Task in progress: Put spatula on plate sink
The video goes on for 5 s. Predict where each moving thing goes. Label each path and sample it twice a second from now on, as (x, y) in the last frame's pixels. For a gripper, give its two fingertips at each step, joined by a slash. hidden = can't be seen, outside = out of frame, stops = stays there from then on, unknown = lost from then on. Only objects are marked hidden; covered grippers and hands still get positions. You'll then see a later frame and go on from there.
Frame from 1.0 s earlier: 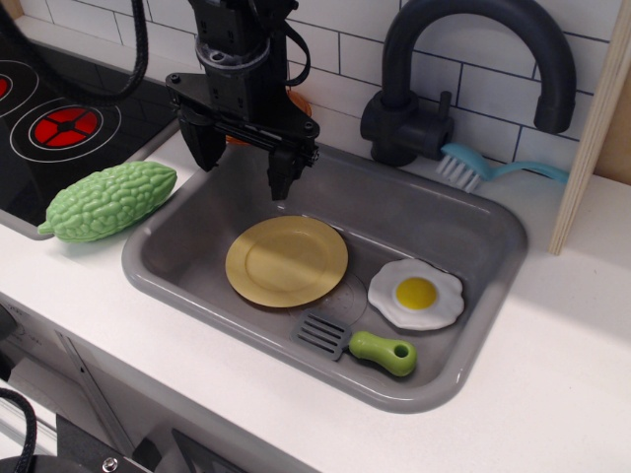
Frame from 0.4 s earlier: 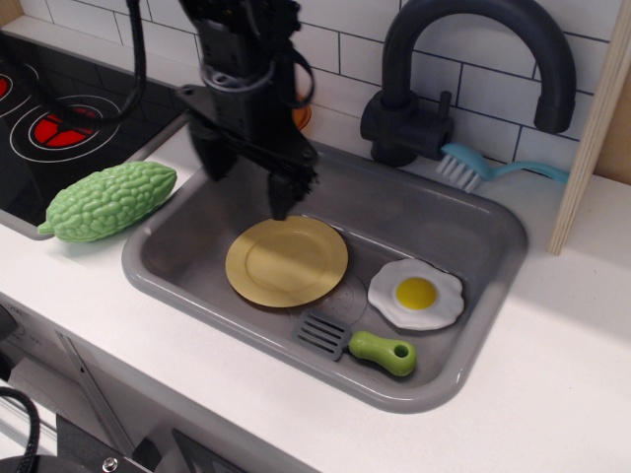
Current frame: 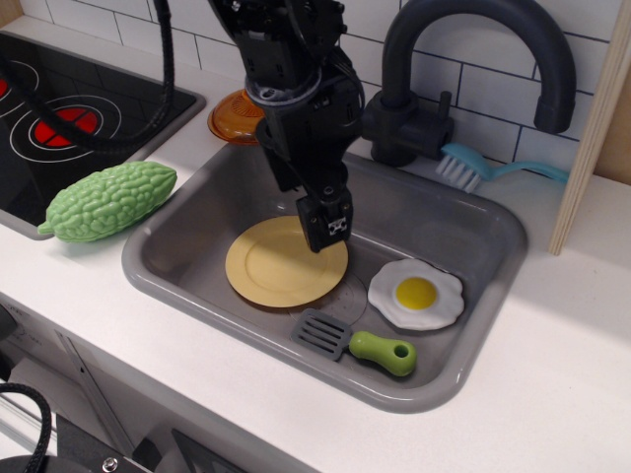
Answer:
green-handled gray spatula: (356, 344) (356, 344) (356, 344) (356, 344) (356, 344) (357, 348) (355, 330) (334, 277) (303, 219) (287, 235) (278, 244)
black robot gripper: (299, 204)/(318, 250) (330, 244)/(337, 296) (361, 285)/(356, 342) (387, 319)/(371, 379) (388, 330)/(374, 379) (381, 346)/(374, 375) (377, 326)/(369, 354) (353, 268)/(351, 294) (319, 204)/(326, 228) (303, 218)/(311, 242) (294, 227)/(302, 250)

